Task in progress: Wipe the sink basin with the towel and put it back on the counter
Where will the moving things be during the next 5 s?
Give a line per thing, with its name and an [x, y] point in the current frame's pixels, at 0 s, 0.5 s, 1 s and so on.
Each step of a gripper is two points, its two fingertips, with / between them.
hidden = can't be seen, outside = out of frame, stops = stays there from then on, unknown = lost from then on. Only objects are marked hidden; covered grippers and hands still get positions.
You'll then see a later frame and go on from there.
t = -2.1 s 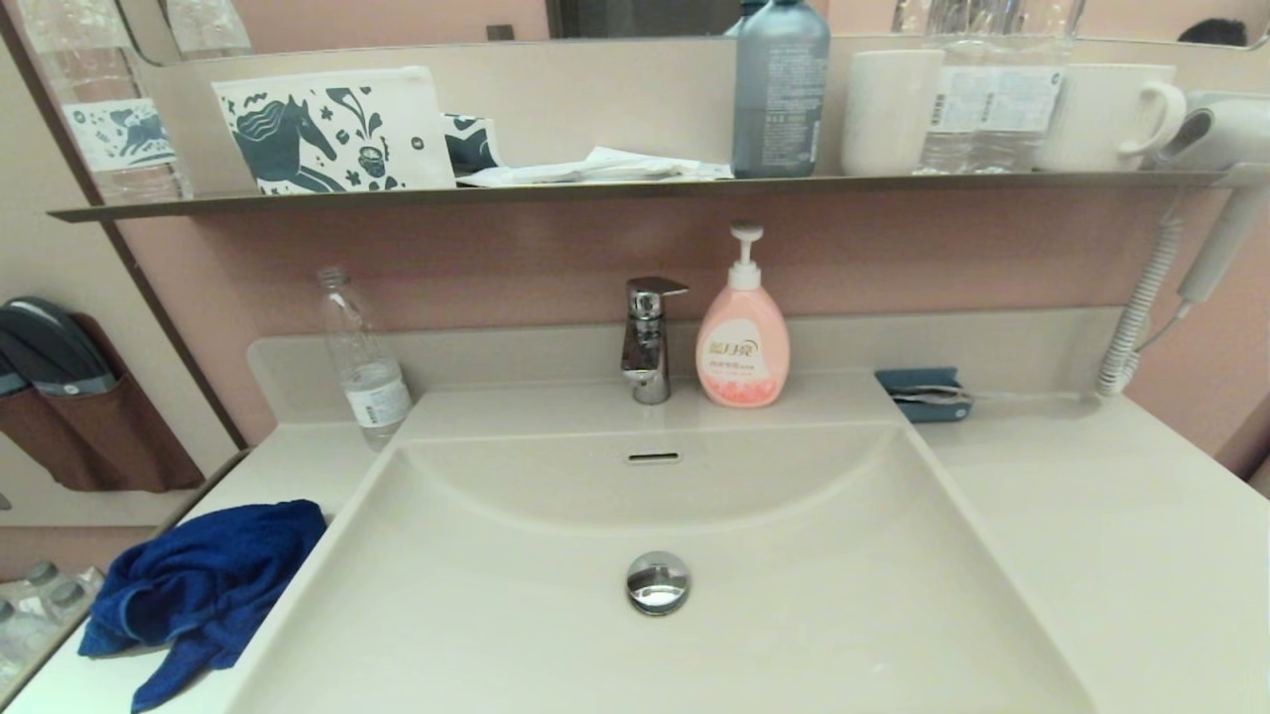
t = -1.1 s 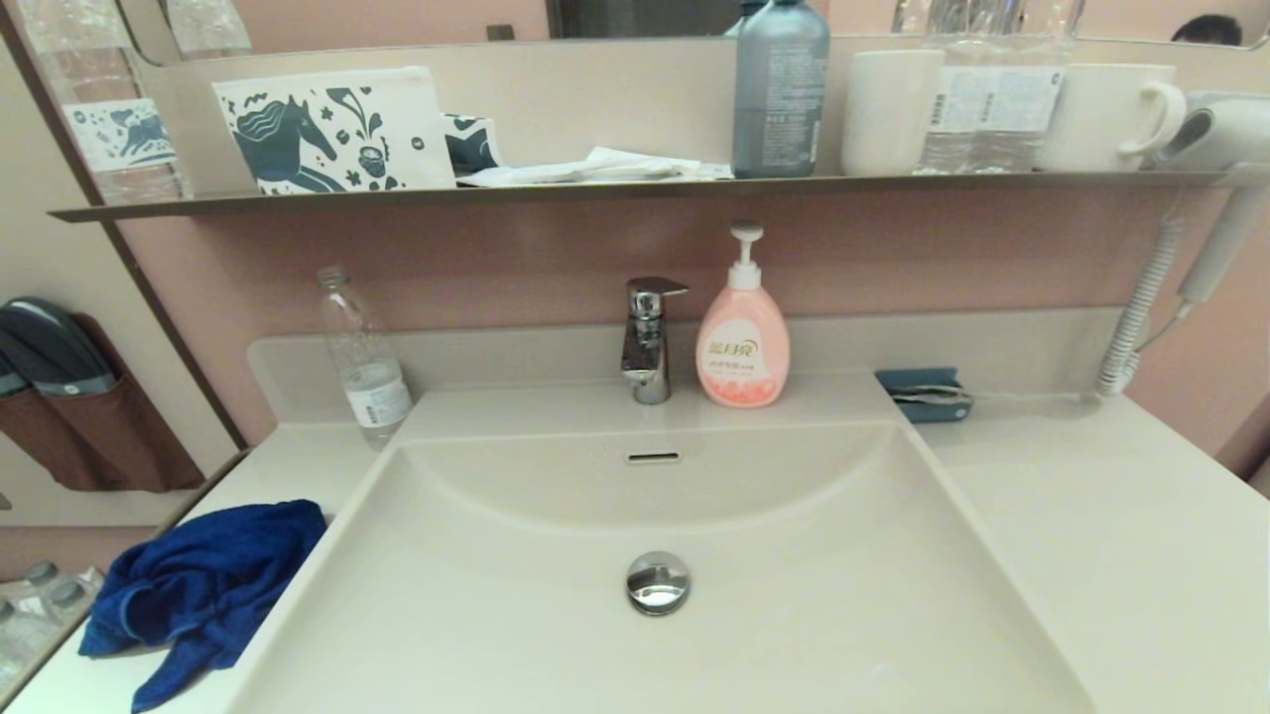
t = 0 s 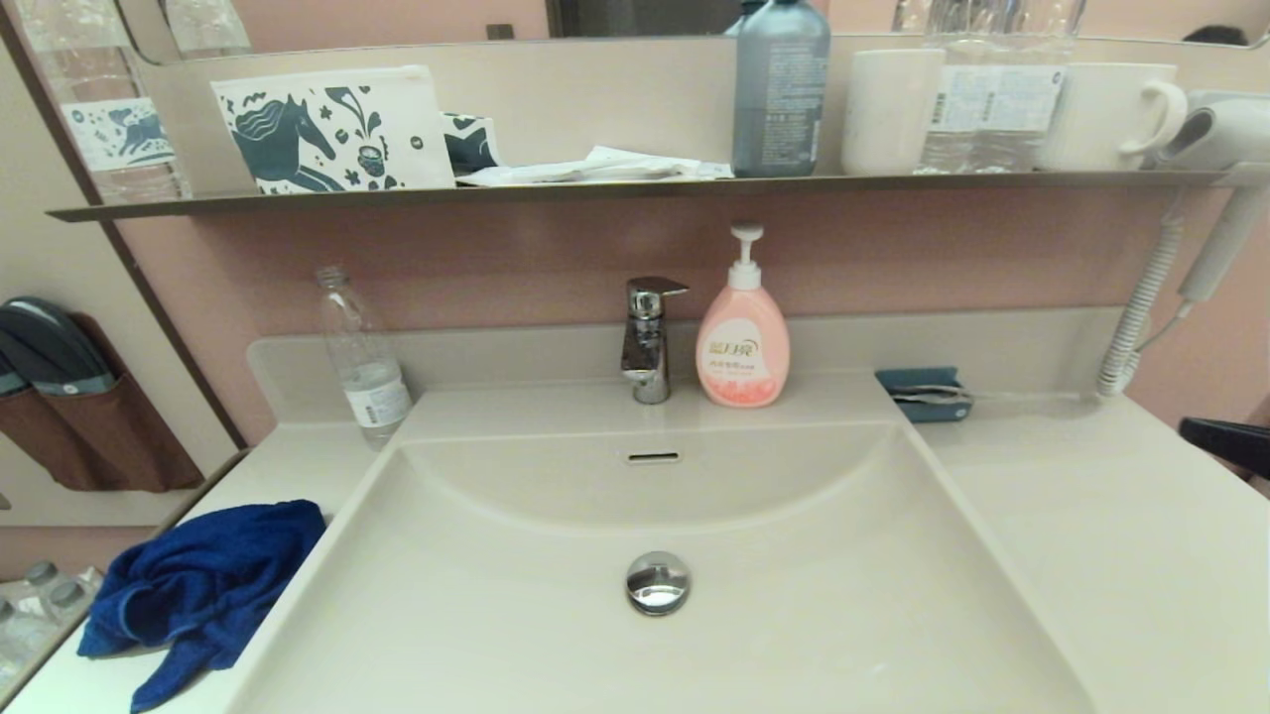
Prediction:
robot's right gripper: [1170, 416]/[1171, 416] [867, 360]/[869, 360] [746, 329]/[748, 329] [687, 313]/[688, 312] [655, 288]/[656, 288] [656, 262]/[657, 262] [672, 253]/[674, 252] [674, 297]/[675, 297] [667, 246]/[669, 245] [668, 209]/[669, 209] [671, 230]/[673, 230]

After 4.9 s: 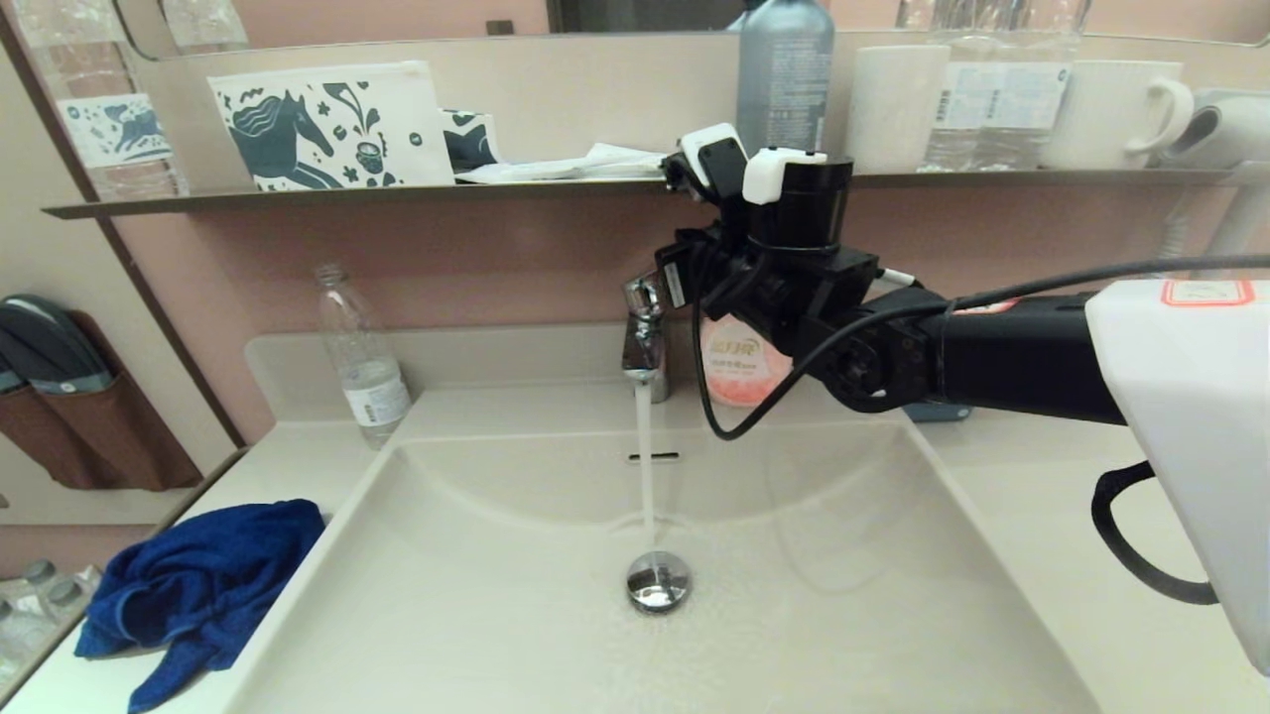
robot's right gripper: [672, 223]/[674, 222] [671, 254]/[672, 254] [680, 272]/[682, 272] [707, 274]/[709, 274] [872, 322]/[875, 322] outside outside outside outside outside outside

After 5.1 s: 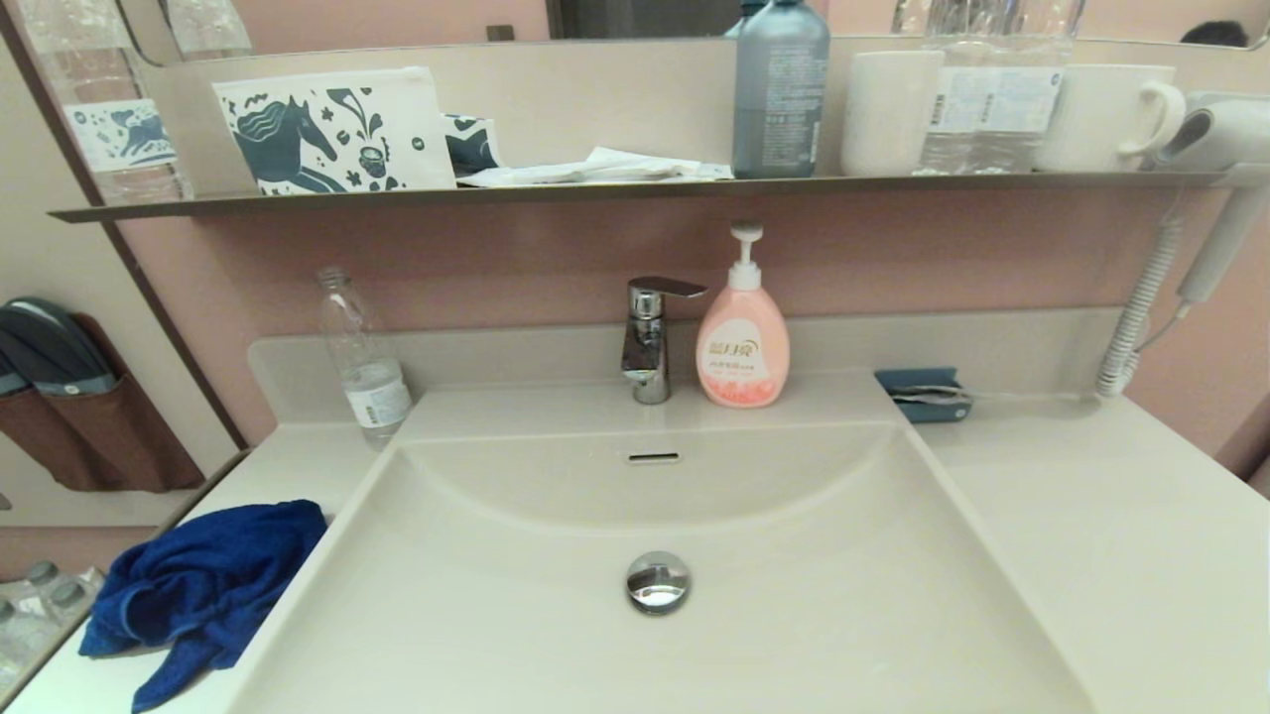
robot's left gripper: outside outside outside outside [102, 644]/[105, 644] [117, 557]/[144, 558] [36, 567]/[149, 565] [76, 574]/[205, 557] [104, 568]/[225, 546] [124, 595]/[240, 570] [170, 593]/[234, 578]

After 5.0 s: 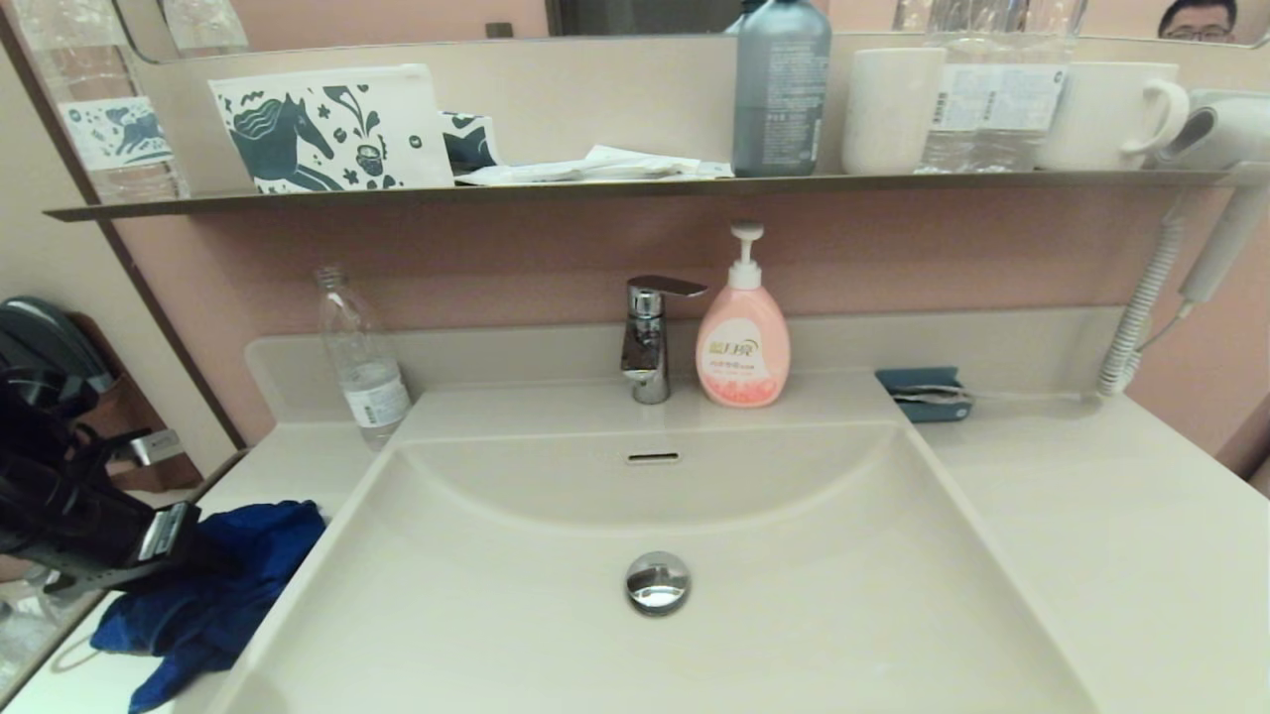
blue towel: [206, 591] [202, 589] [199, 567] [257, 520] [380, 482] [524, 518] [657, 614] [741, 669] [804, 677] [859, 664] [846, 660]
robot's left gripper: [170, 593]/[234, 578] [189, 574]/[197, 572] [142, 562]/[151, 560] [239, 497]/[249, 493] [330, 449]/[340, 444] [525, 464]/[534, 460] [646, 567]/[655, 564] [752, 620]/[761, 618] [823, 603]/[832, 601] [862, 606]/[871, 603] [851, 625]/[859, 623]

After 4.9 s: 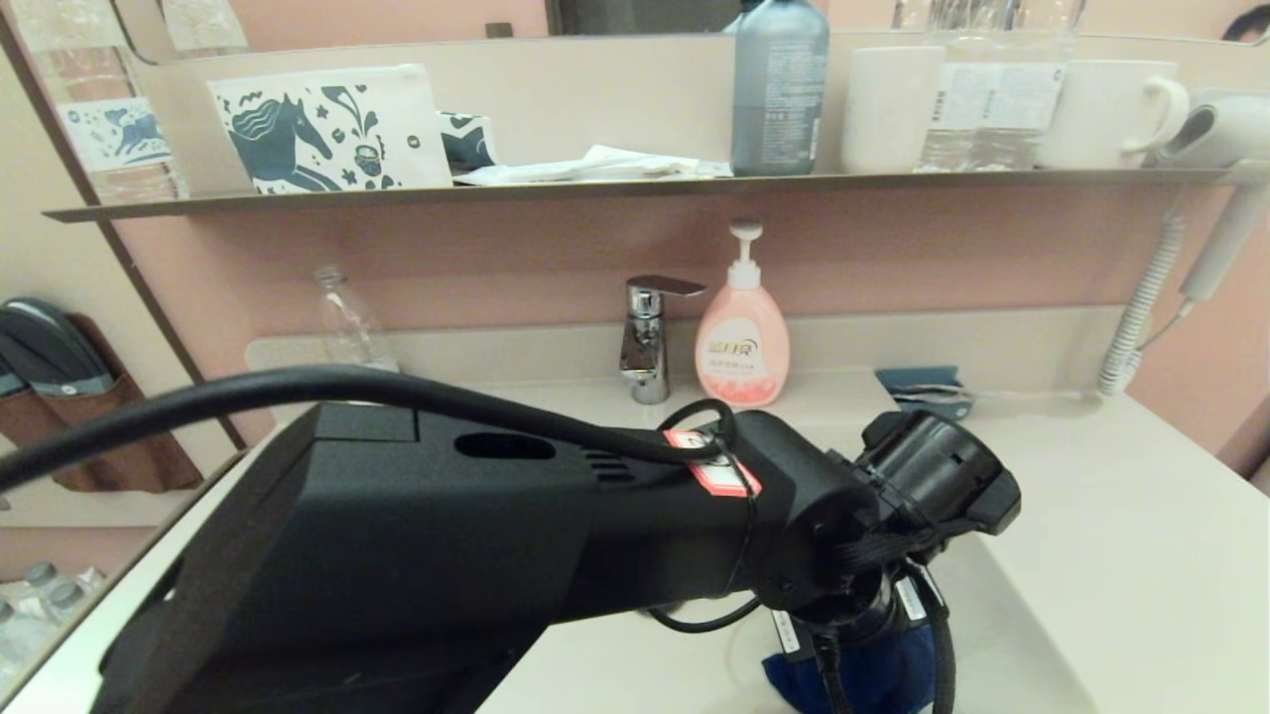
blue towel: [853, 658] [801, 670] [722, 698] [652, 698] [576, 663] [558, 621] [550, 578] [561, 554] [592, 552] [624, 550] [664, 555]
robot's left gripper: [857, 616]/[865, 614] [766, 662]/[774, 661] [679, 712]/[687, 712] outside [532, 670]/[539, 671] [467, 621]/[474, 623] [480, 571]/[487, 572] [550, 531]/[556, 530] [602, 544]/[608, 543] [640, 537]/[646, 536] [691, 535]/[697, 534]

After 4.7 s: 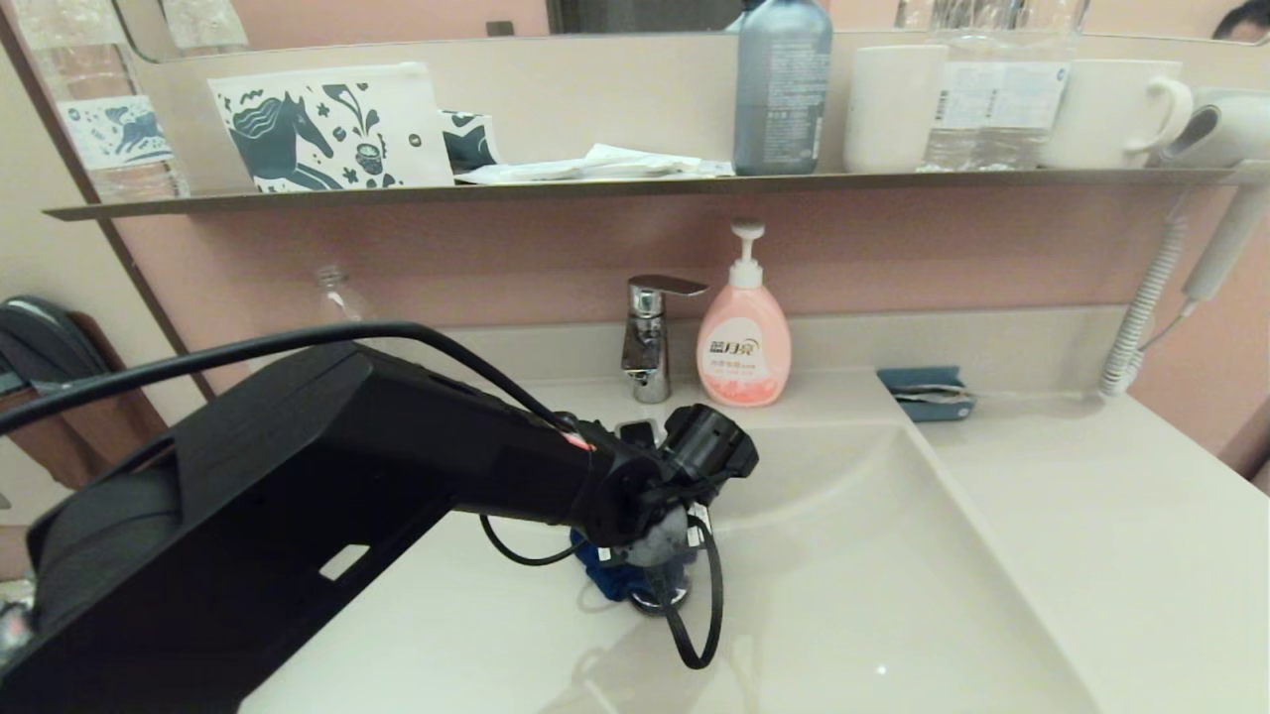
blue towel: [635, 549] [679, 558] [723, 567] [760, 577] [700, 609] [641, 641] [574, 668] [467, 664] [473, 598] [480, 537] [526, 543]
robot's left gripper: [655, 536]/[661, 536] [709, 534]/[715, 533] [745, 539]/[751, 539] [755, 567]/[762, 567] [722, 638]/[729, 638] [677, 692]/[684, 692] [573, 686]/[581, 687] [457, 678]/[466, 680] [452, 615]/[459, 616] [470, 531]/[477, 531] [518, 533]/[524, 533]

